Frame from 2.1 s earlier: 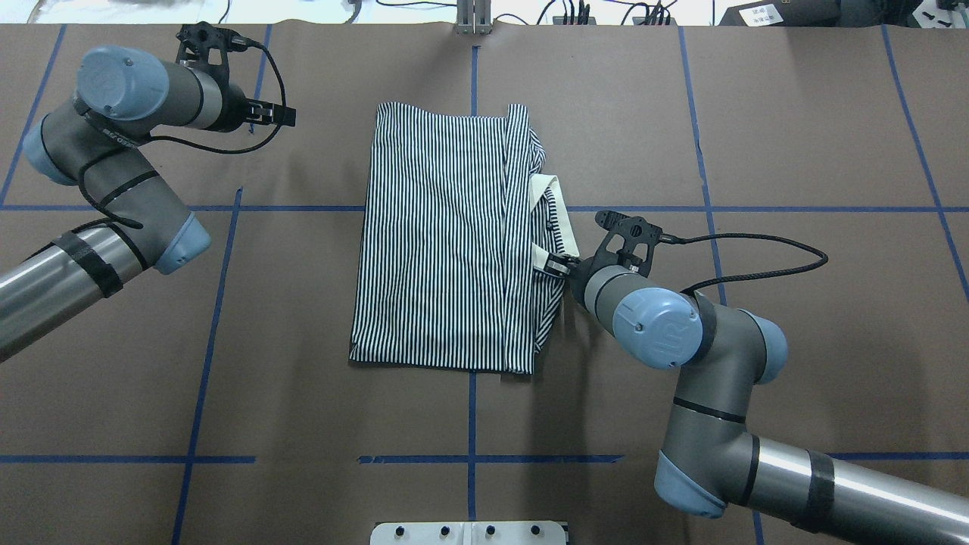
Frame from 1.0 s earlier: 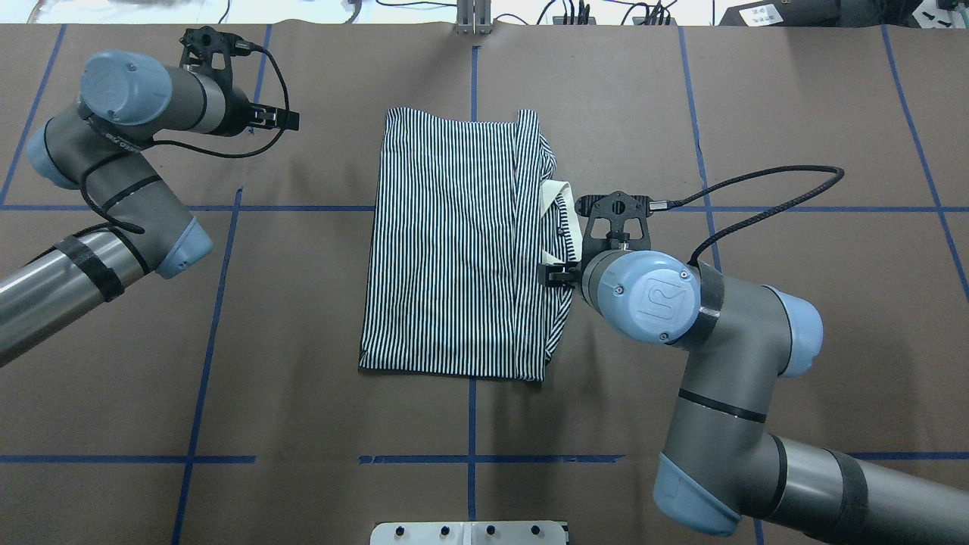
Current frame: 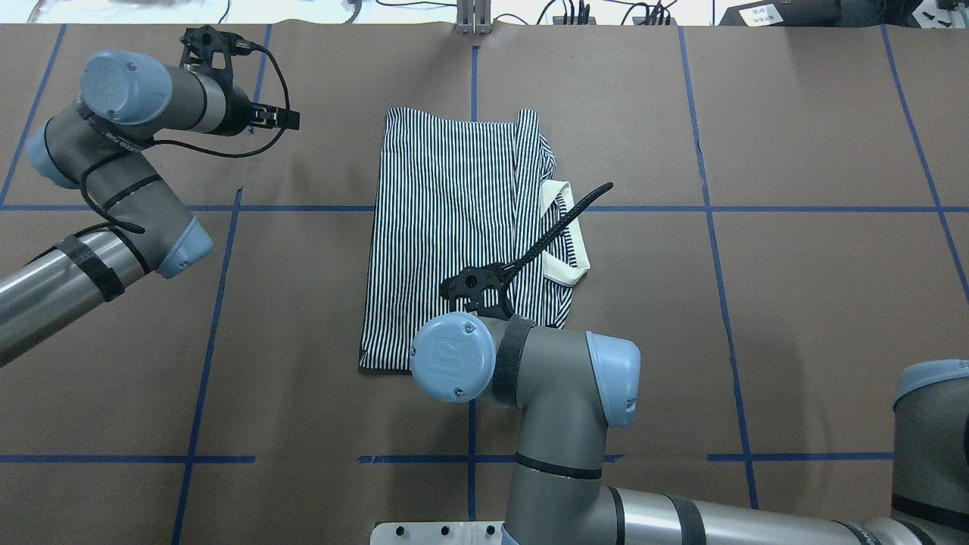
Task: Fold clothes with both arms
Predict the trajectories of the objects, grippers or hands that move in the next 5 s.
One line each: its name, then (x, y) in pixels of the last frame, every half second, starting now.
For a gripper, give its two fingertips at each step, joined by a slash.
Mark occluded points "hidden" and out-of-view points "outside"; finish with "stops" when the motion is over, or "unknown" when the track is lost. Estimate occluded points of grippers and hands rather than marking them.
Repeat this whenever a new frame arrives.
robot's right gripper: (504, 351)/(536, 342) (508, 365)/(534, 354) (524, 357)/(530, 354) (549, 355)/(549, 355) (584, 365)/(585, 365) (572, 370)/(603, 356) (552, 357)/(605, 334) (557, 347)/(578, 338) (565, 343)/(565, 343) (581, 343)/(581, 343) (596, 364)/(597, 364)

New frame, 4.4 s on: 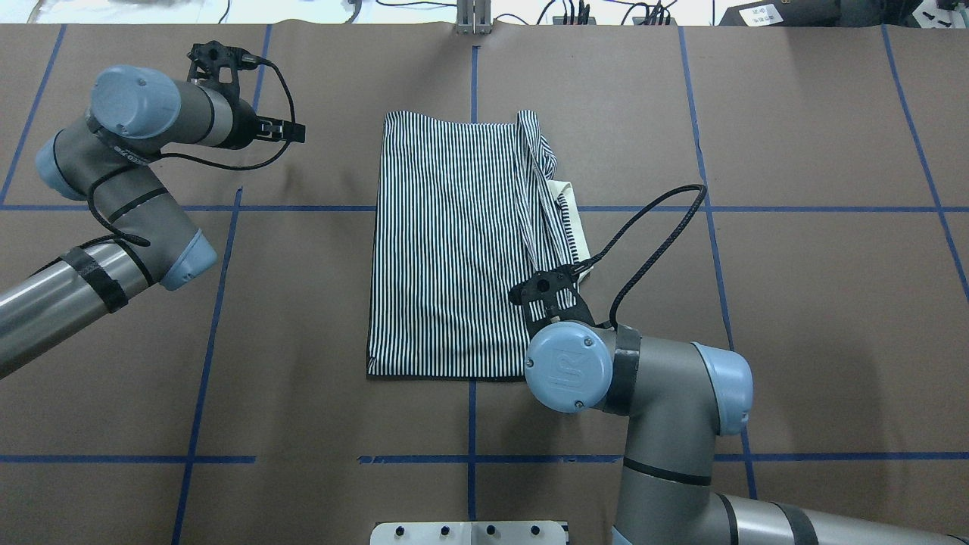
striped shirt with white collar: (474, 250) (477, 252) (480, 253) (481, 254) (481, 254) (481, 254) (483, 254) (496, 251) stops
robot's left gripper: (254, 128)/(301, 135) (252, 131)/(300, 138) (253, 132)/(300, 139) (257, 129)/(305, 136) (258, 128)/(305, 135) (257, 128)/(305, 136) (256, 129)/(304, 136) (256, 129)/(303, 136) (267, 126)/(316, 130) (317, 191)/(365, 187) (349, 300)/(396, 284)
robot's right gripper: (573, 341)/(573, 341) (597, 358)/(597, 358) (573, 356)/(610, 343) (540, 272)/(595, 255) (531, 229)/(583, 212) (539, 230)/(590, 212) (590, 218)/(638, 195) (636, 195)/(685, 170) (607, 194)/(657, 177) (591, 236)/(645, 239) (578, 263)/(628, 278)

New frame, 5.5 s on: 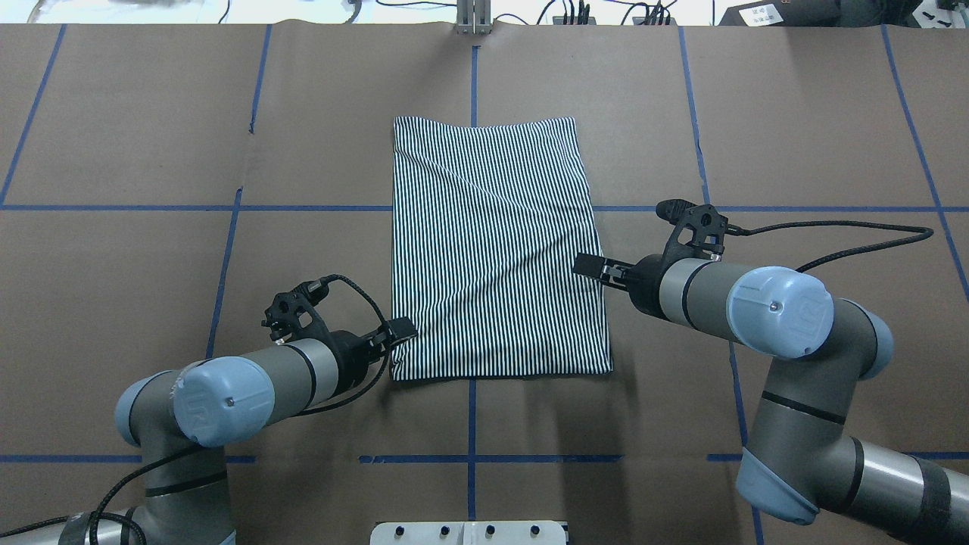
robot's left gripper: (379, 354)/(412, 334) (388, 360)/(413, 344) (397, 366)/(422, 350) (411, 361)/(419, 356) (415, 358)/(416, 358) (416, 358)/(417, 358) stops
robot's right gripper: (576, 265)/(626, 281) (577, 266)/(626, 281) (577, 265)/(626, 281) (577, 266)/(626, 282) (562, 275)/(608, 297) (543, 300)/(578, 326) (550, 324)/(585, 349) (550, 335)/(583, 356) (545, 331)/(578, 351) (552, 334)/(575, 348) (560, 339)/(563, 340)

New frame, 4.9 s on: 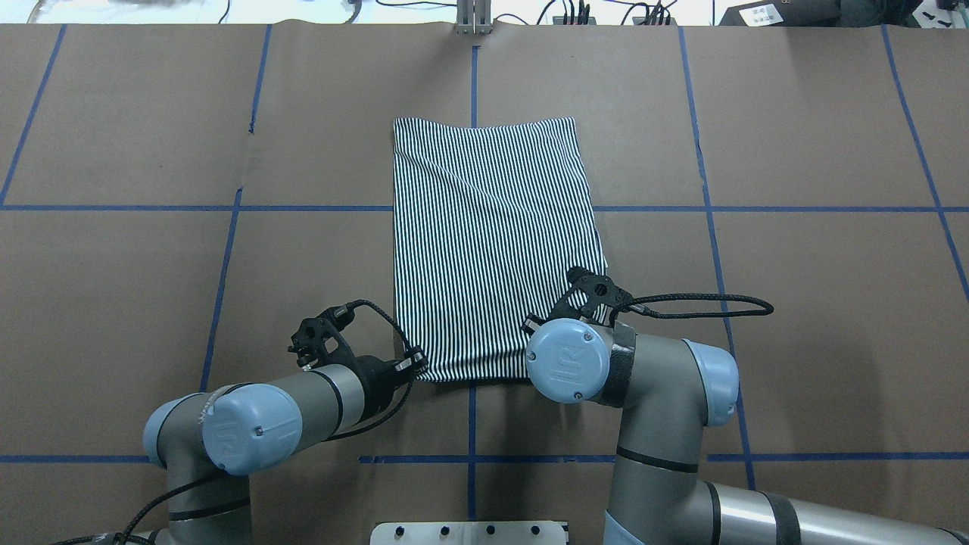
striped shirt with white collar: (497, 254) (491, 264) (475, 303) (470, 305) (469, 293) (469, 285) stops
robot's left gripper: (421, 364)/(422, 363) (415, 364)/(416, 364) (387, 387)/(388, 386) (383, 364)/(385, 363) (374, 302)/(376, 301) (370, 262)/(371, 262) (371, 259)/(372, 258) (363, 258)/(379, 253) (320, 231)/(374, 225) (305, 219)/(362, 217) (305, 221)/(362, 218)
robot's right gripper: (561, 339)/(564, 341) (549, 333)/(552, 335) (559, 346)/(563, 348) (545, 333)/(549, 335) (526, 269)/(529, 271) (522, 245)/(525, 246) (511, 240)/(514, 241) (510, 231)/(513, 233) (481, 221)/(524, 234) (470, 263)/(525, 264) (472, 282)/(526, 276)

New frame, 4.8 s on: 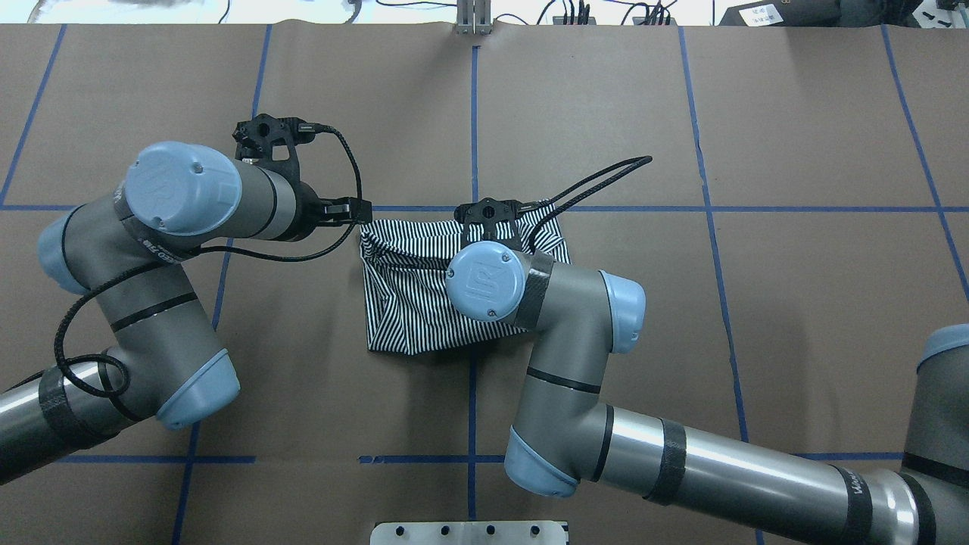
robot's left gripper: (305, 220)/(362, 218) (306, 222)/(362, 220) (306, 223)/(363, 221) (309, 225)/(366, 221) (331, 250)/(386, 243) (353, 269)/(407, 261) (342, 262)/(394, 258) (309, 206)/(362, 206) (319, 209)/(374, 208) (351, 276)/(405, 277) (343, 301)/(397, 304)
robot's right gripper: (471, 280)/(526, 276) (478, 271)/(531, 265) (485, 221)/(537, 216) (520, 147)/(571, 141) (524, 131)/(577, 127) (528, 135)/(581, 131) (530, 137)/(584, 132) stops

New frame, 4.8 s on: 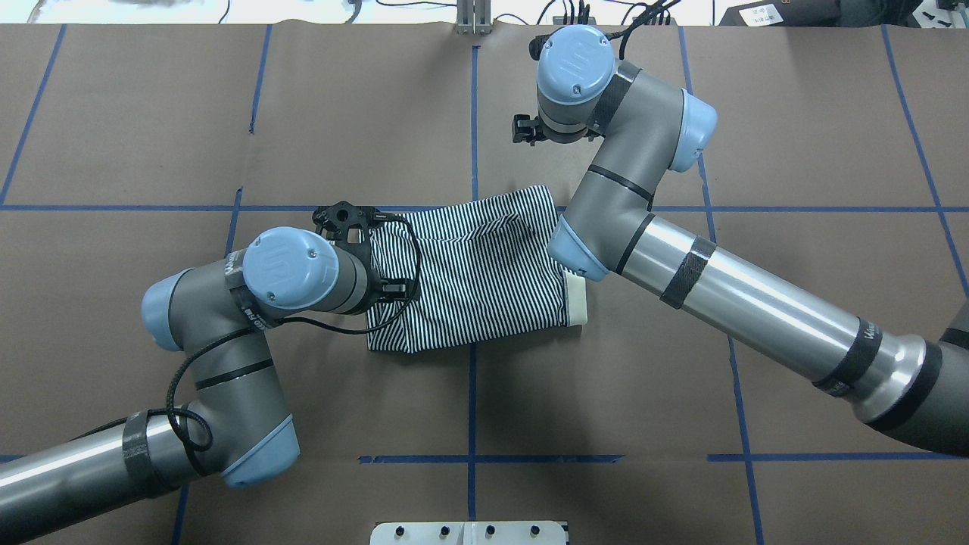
robot's left gripper: (351, 292)/(405, 294) (328, 309)/(382, 316) (298, 312)/(353, 323) (306, 307)/(362, 319) (260, 258)/(319, 272) (66, 177)/(126, 212) outside outside outside outside outside
robot's right gripper: (533, 141)/(586, 136) (536, 142)/(589, 138) (542, 146)/(595, 141) (547, 152)/(600, 147) (600, 181)/(655, 173) (772, 169)/(827, 151) (928, 183)/outside outside outside outside outside

